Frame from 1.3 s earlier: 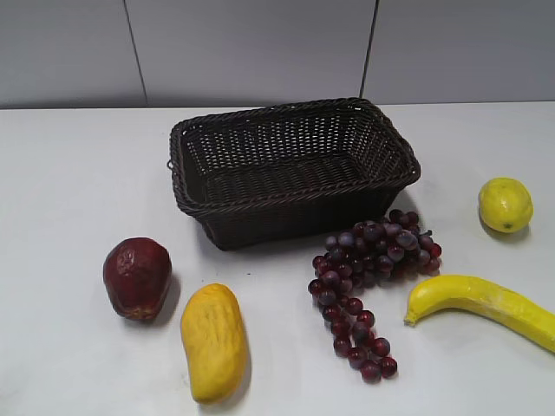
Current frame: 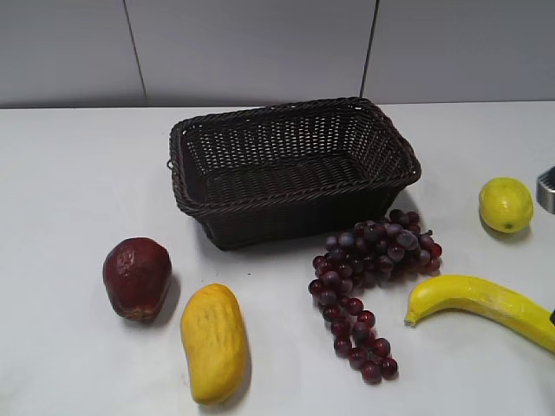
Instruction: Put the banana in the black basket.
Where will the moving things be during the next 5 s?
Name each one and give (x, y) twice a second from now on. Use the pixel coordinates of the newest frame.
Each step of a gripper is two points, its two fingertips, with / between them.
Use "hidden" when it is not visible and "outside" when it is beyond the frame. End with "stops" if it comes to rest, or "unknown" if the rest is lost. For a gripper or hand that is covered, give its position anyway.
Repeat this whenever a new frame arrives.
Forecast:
yellow banana: (486, 304) (486, 304) (486, 304) (486, 304) (485, 279) (486, 174) (429, 109) (329, 124) (292, 165) (282, 175) (282, 176)
robot's right gripper: outside (513, 313)/(540, 278) (494, 325)/(517, 290) (491, 326)/(508, 298) (500, 325)/(511, 306) (521, 226)/(531, 204) (463, 77)/(468, 54) (325, 122)/(326, 102) (292, 172)/(291, 153) (292, 180)/(295, 146) (421, 86)/(455, 62)

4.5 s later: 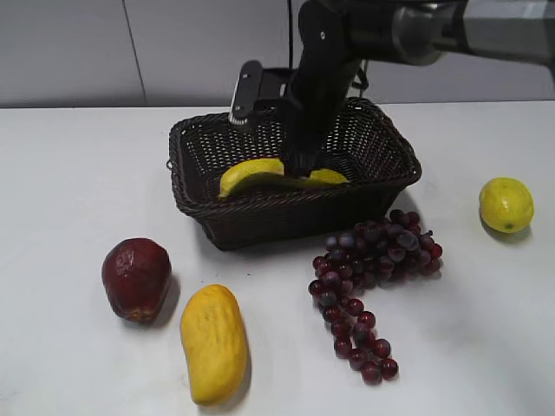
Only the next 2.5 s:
robot's right gripper: (292, 177)/(296, 143) (429, 84)/(464, 61) outside outside outside outside

